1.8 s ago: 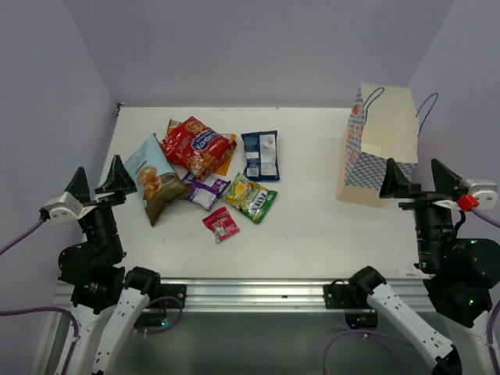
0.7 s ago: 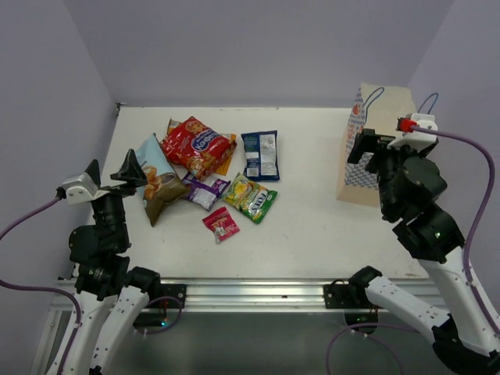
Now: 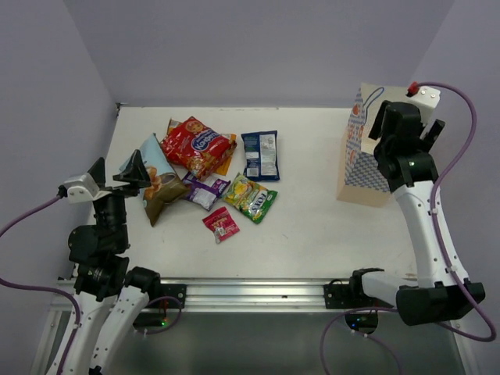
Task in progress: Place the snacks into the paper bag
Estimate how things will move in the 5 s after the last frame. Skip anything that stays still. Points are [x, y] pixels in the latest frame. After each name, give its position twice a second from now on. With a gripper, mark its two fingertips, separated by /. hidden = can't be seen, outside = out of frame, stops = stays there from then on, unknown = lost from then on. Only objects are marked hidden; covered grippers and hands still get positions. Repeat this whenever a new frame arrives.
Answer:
checkered paper bag: [377, 147] [375, 148] [375, 148] [373, 144] [373, 140] [363, 141] [357, 143] [354, 144] [352, 144] stops
light blue and brown chip bag: [154, 178] [154, 178] [154, 178] [154, 178] [154, 178] [154, 178] [154, 178] [154, 178] [156, 175] [159, 170] [159, 164]
robot's left gripper: [102, 156]/[136, 149] [99, 160]/[133, 153] [105, 159]/[138, 154] [126, 154]/[158, 152] [162, 148]/[192, 146] [153, 159]/[180, 149] [153, 193]/[174, 177] [155, 206]/[170, 185] [134, 175]/[155, 158] [147, 147]/[171, 142] [180, 121]/[205, 123]
robot's right gripper: [388, 127]/[421, 140] [409, 131]/[435, 144] [408, 137]/[419, 140] [410, 138]/[410, 138] [412, 131]/[412, 131] [391, 134]/[391, 134] [386, 134]/[386, 134] [384, 135]/[384, 135] [380, 134]/[380, 134] stops

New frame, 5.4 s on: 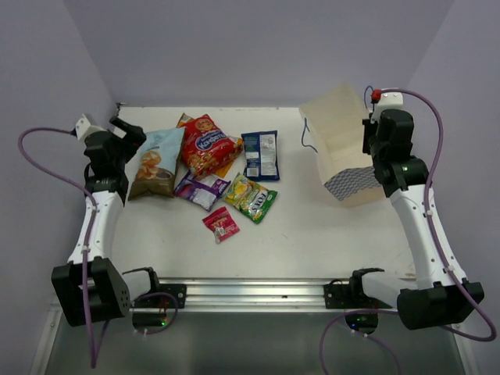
checkered paper bag: [347, 145] [345, 146] [343, 146] [341, 146] [341, 146] [341, 146] [341, 147] [337, 148] [331, 149] [328, 151] [327, 152]
light blue and brown chip bag: [158, 163] [158, 163] [158, 163] [158, 162] [157, 161] [155, 159] [150, 140] [165, 114] [205, 102] [238, 91] [261, 109]
robot's left gripper: [122, 148]/[140, 128] [135, 198]/[140, 175] [144, 200]/[145, 181] [147, 198]/[147, 179] [150, 191]/[150, 179] [149, 183]/[149, 182] [135, 152]/[135, 151] [145, 112]/[147, 112] [184, 97]/[185, 98] [216, 82]/[217, 84] [254, 82]/[255, 83]
robot's right gripper: [374, 134]/[374, 134] [367, 134]/[367, 134] [367, 134]/[367, 134] [367, 134]/[367, 134] [367, 134]/[367, 134] [368, 134]/[368, 134] [367, 134]/[367, 134] [362, 135]/[362, 135] [355, 135]/[355, 135] [351, 136]/[351, 136] [350, 137]/[350, 137]

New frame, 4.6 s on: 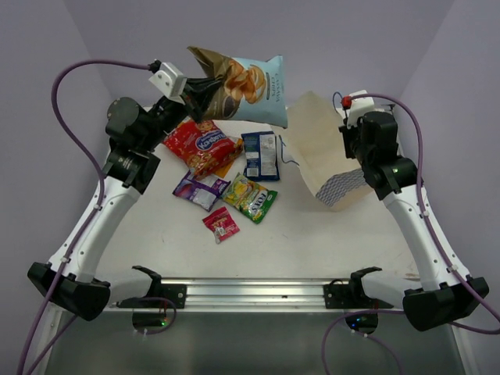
checkered paper bag: [328, 151] [327, 153] [327, 154] [327, 156] [327, 158] [321, 154] [324, 153] [331, 154] [337, 156] stops
light blue and brown chip bag: [241, 88] [264, 113] [287, 137] [309, 154] [326, 167] [323, 164] [326, 165] [333, 169] [334, 167] stops
robot's left gripper: [218, 79]/[219, 80] [258, 88]/[259, 89] [272, 125]/[273, 126] [306, 151]/[306, 152] [319, 167]/[320, 167] [308, 163]/[308, 164] [317, 170]/[317, 171] [332, 175]/[332, 178] [331, 157]/[335, 184] [300, 104]/[327, 127] [289, 106]/[315, 118]
robot's right gripper: [351, 136]/[351, 136] [350, 137]/[350, 137] [349, 136]/[349, 136] [344, 136]/[344, 136] [338, 138]/[338, 138] [335, 132]/[335, 132] [330, 138]/[330, 138] [340, 137]/[340, 137] [347, 138]/[347, 138] [351, 141]/[351, 141] [356, 143]/[357, 143]

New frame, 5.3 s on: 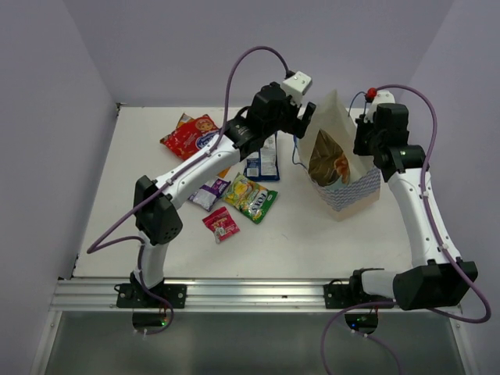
checkered paper bag: [338, 159] [338, 159] [335, 159] [335, 161] [333, 163] [331, 165] [329, 168] [326, 170] [325, 172] stops
light blue and brown chip bag: [330, 165] [329, 165] [323, 166] [320, 170] [317, 172] [315, 174] [315, 174] [314, 175] [318, 178] [324, 183] [330, 187]
robot's left gripper: [286, 107]/[309, 121] [300, 117]/[305, 121] [298, 119]/[298, 119] [296, 124]/[296, 124] [291, 128]/[291, 128] [290, 131]/[290, 131] [290, 131]/[290, 131] [287, 131]/[287, 131] [284, 135]/[284, 135] [283, 133]/[283, 133] [277, 131]/[277, 131]
robot's right gripper: [357, 141]/[358, 141] [355, 141]/[356, 141] [346, 139]/[366, 139] [364, 127]/[396, 131] [366, 121]/[398, 122] [321, 137]/[340, 134] [301, 145]/[319, 142] [299, 141]/[314, 140] [298, 153]/[310, 152] [309, 153]/[309, 153] [343, 169]/[343, 169]

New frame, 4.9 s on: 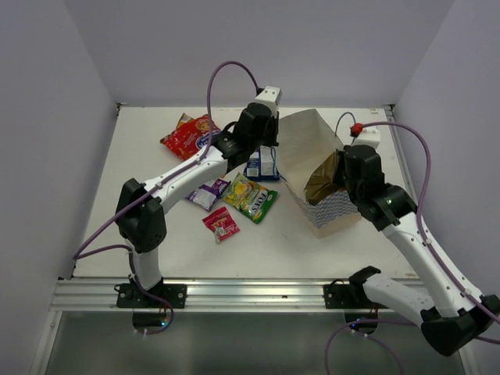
large red snack bag: [202, 145] [202, 145] [202, 145] [202, 145] [202, 145] [202, 145] [202, 145] [204, 149] [207, 155] [208, 159] [211, 161]
purple snack packet: [202, 189] [202, 189] [202, 189] [202, 189] [202, 189] [202, 189] [202, 189] [202, 191] [202, 196] [203, 200] [204, 202]
robot's left gripper: [277, 131]/[277, 131] [288, 123]/[288, 123] [289, 117]/[292, 118] [237, 94]/[264, 96] [176, 142]/[198, 131] [166, 140]/[184, 129] [176, 133]/[195, 134] [183, 142]/[201, 143] [188, 184]/[205, 179] [165, 144]/[187, 140] [186, 160]/[206, 159]
robot's right gripper: [340, 165]/[340, 165] [354, 177]/[354, 177] [350, 171]/[350, 171] stops

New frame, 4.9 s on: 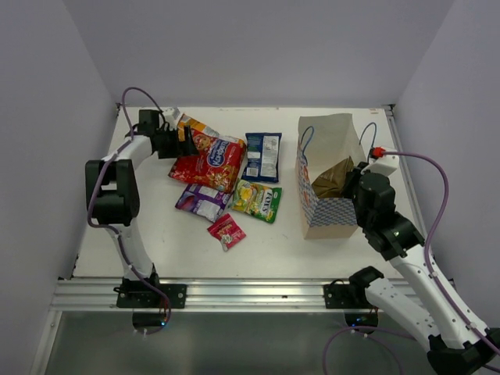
large red snack bag: [209, 160] [217, 161] [215, 139] [217, 116] [232, 82] [277, 70] [311, 94] [324, 123] [312, 134] [306, 140] [306, 146]
dark blue snack packet: [262, 157] [268, 159] [272, 160] stops
green and yellow candy packet: [256, 201] [260, 204] [263, 205] stops
robot's left gripper: [178, 156]/[198, 154] [203, 164]/[215, 164] [214, 158]/[214, 158] [220, 102]/[220, 102] [230, 65]/[230, 65] [282, 33]/[282, 33] [324, 71]/[324, 71] [332, 97]/[332, 97] [322, 121]/[322, 121] [316, 124]/[316, 124] [318, 122]/[321, 126]

